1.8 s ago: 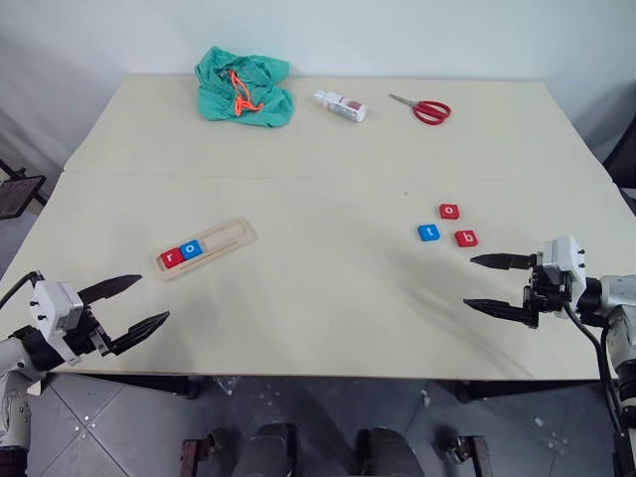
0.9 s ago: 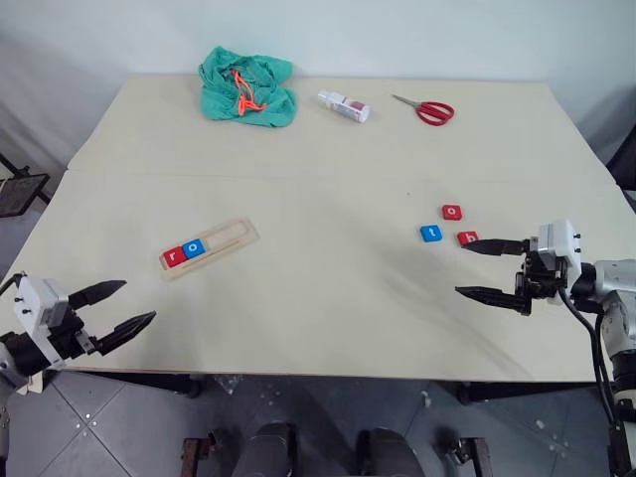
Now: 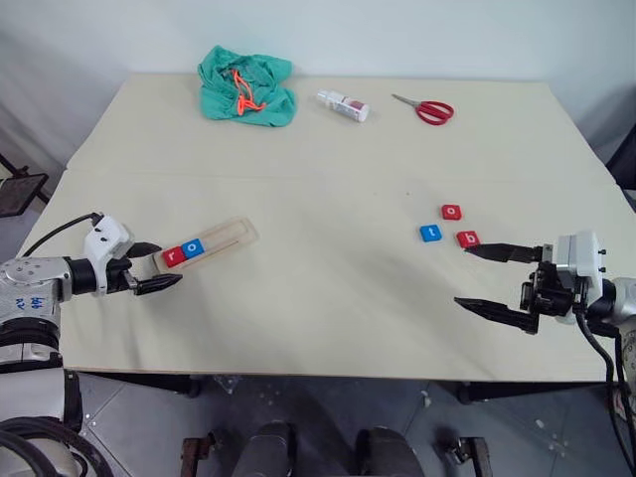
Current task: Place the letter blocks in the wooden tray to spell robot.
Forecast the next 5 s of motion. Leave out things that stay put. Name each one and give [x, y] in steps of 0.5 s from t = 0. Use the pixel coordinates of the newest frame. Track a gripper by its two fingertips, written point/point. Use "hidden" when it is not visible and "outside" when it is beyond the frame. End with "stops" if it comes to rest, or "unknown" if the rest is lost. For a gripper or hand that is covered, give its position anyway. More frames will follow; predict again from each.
wooden tray: [207, 247] [212, 247] [290, 265] [337, 283] [363, 300] [389, 317] [388, 317] [386, 317] stops
red letter r block: [174, 256] [179, 257] [253, 267] [297, 279] [322, 293] [347, 306] stops
blue letter o block: [193, 248] [198, 248] [274, 263] [320, 278] [345, 293] [370, 309] [369, 309] [368, 309] stops
left gripper: [162, 248]/[183, 276] [170, 248]/[188, 275] [250, 256]/[259, 287] [297, 264]/[302, 300] [321, 274]/[328, 314] [346, 284]/[353, 327] [334, 257]/[339, 305] [314, 256]/[315, 308] [303, 265]/[300, 317] [300, 269]/[298, 322] [299, 273]/[300, 327]
right gripper: [464, 249]/[454, 298] [468, 242]/[455, 293] [456, 259]/[450, 309] [456, 268]/[452, 316] [465, 271]/[459, 319] [474, 274]/[465, 321] [492, 256]/[464, 284] [511, 261]/[470, 273] [518, 263]/[475, 272] [509, 252]/[468, 261] [493, 241]/[457, 248]

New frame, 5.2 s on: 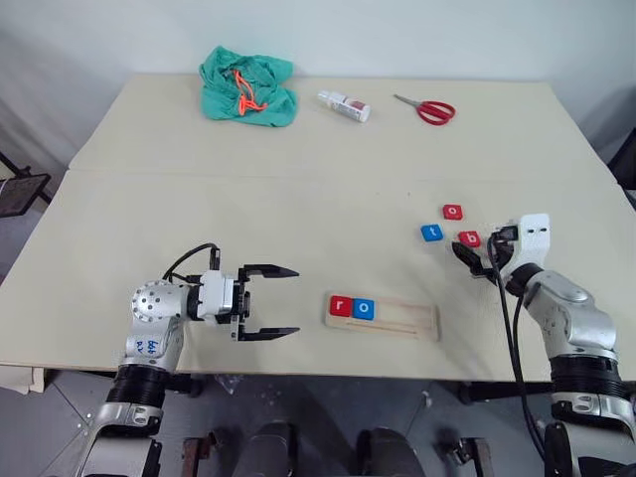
red letter b block: [469, 238] [462, 247] [465, 269] [472, 310] [465, 311] [463, 313] [467, 314] [463, 304] [406, 303] [396, 310] [391, 313]
right gripper: [487, 236]/[452, 242] [477, 245]/[449, 250] [478, 267]/[453, 270] [486, 309]/[460, 313] [484, 302]/[461, 324] [481, 285]/[462, 323] [474, 296]/[463, 324] [465, 292]/[457, 313] [407, 291]/[401, 314] [396, 299]/[391, 321] [408, 291]/[400, 323]

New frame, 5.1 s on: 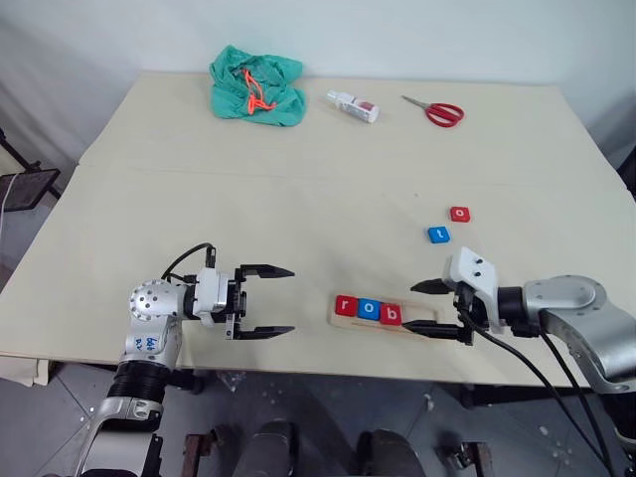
red letter b block: [391, 314] [391, 314] [390, 313] [391, 314] [391, 312] [390, 308] [385, 308] stops
right gripper: [410, 289]/[401, 324] [399, 322]/[396, 327] [388, 319]/[386, 324] [405, 313]/[404, 317] [389, 320]/[387, 324] [399, 314]/[397, 318] [398, 308]/[397, 312] [404, 303]/[398, 308] [466, 285]/[440, 295] [506, 266]/[466, 279] [502, 240]/[462, 250]

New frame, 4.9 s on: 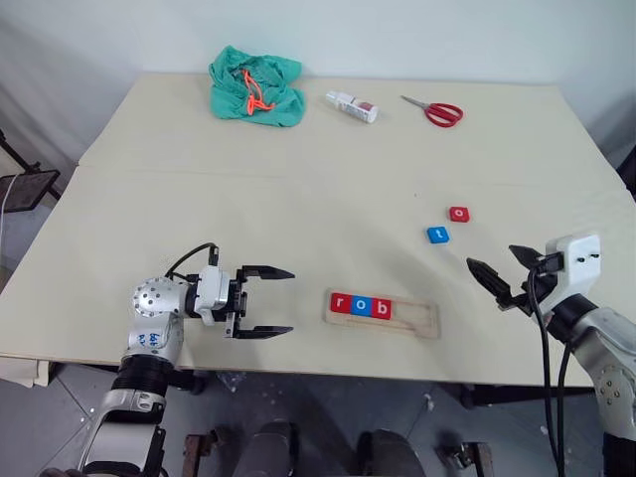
wooden tray: [383, 313] [377, 312] [372, 311] [370, 311] [372, 311] [375, 312] [378, 312] stops
blue letter o block: [362, 306] [356, 306] [351, 305] [349, 305] [351, 305] [354, 305] [357, 305] stops
red letter b block: [382, 309] [376, 308] [371, 307] [369, 307] [371, 307] [374, 308] [377, 308] stops
red letter o block: [459, 214] [451, 212] [445, 210] [443, 209] [449, 238] [458, 274] [467, 310] [464, 314] [462, 317] stops
blue letter t block: [437, 235] [430, 233] [425, 232] [421, 231] [424, 231] [428, 232] [431, 234] [433, 234] stops
left gripper: [295, 276]/[293, 329] [295, 279]/[294, 332] [291, 285]/[293, 340] [289, 284]/[292, 339] [291, 284]/[293, 339] [294, 285]/[293, 340] [296, 285]/[294, 340] [296, 283]/[294, 337] [295, 281]/[293, 335] [290, 285]/[288, 339] [286, 287]/[284, 340]
right gripper: [509, 246]/[467, 258] [477, 212]/[439, 219] [460, 205]/[425, 210] [457, 208]/[426, 210] [462, 237]/[437, 238] [471, 273]/[446, 274] [481, 309]/[455, 309] [490, 303]/[456, 316] [483, 303]/[453, 331] [472, 299]/[455, 335] [458, 303]/[452, 333]

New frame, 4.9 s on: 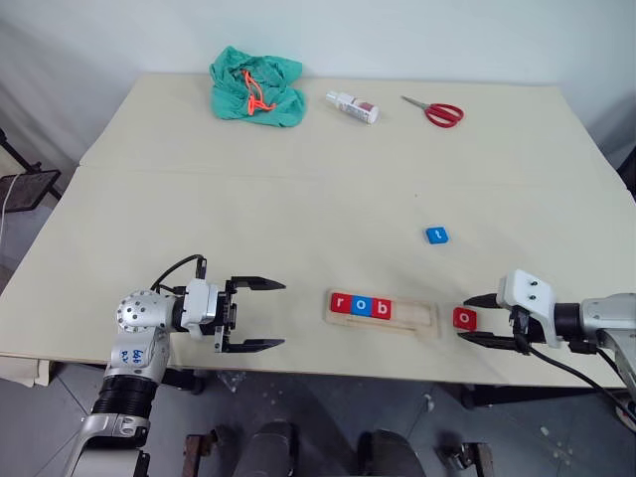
red letter o block: [464, 319] [440, 316] [416, 313] [401, 307] stops
left gripper: [286, 287]/[284, 341] [285, 284]/[285, 337] [285, 281]/[286, 334] [284, 278]/[286, 332] [287, 275]/[289, 328] [289, 274]/[291, 327] [287, 277]/[290, 330] stops
right gripper: [463, 303]/[457, 334] [439, 302]/[434, 330] [414, 301]/[410, 325] [399, 295]/[396, 331] [414, 288]/[408, 319] [407, 308]/[407, 312] [412, 300]/[412, 304] [417, 293]/[417, 297] [412, 300]/[412, 304] [410, 302]/[409, 306] [446, 273]/[443, 281]

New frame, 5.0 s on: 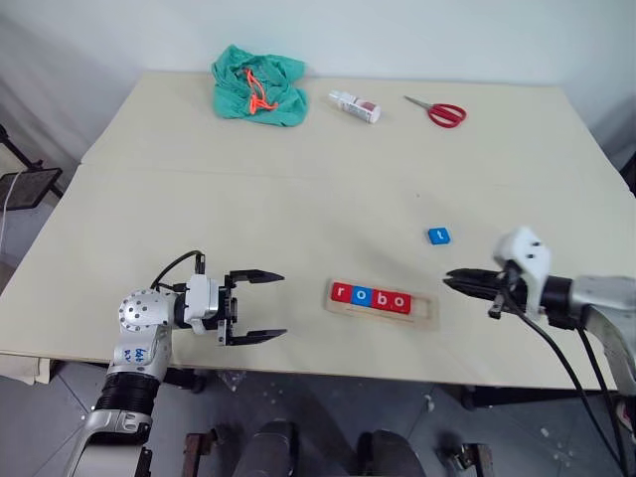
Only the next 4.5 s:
blue letter t block: [438, 236] [434, 235] [429, 233] [423, 232] [426, 234] [457, 265] [465, 301] [463, 311] stops
left gripper: [284, 277]/[287, 331] [280, 270]/[280, 321] [278, 274]/[280, 326] [277, 278]/[279, 331] [273, 278]/[276, 330] [270, 270]/[271, 321] [270, 266]/[271, 317] [271, 266]/[272, 317] [272, 267]/[273, 318] [267, 276]/[267, 328]
right gripper: [446, 273]/[443, 281] [502, 261]/[464, 277] [472, 245]/[439, 256] [443, 229]/[414, 236] [440, 231]/[415, 236] [470, 264]/[444, 267] [479, 300]/[453, 301] [490, 298]/[451, 309] [483, 294]/[461, 329] [467, 294]/[462, 337]

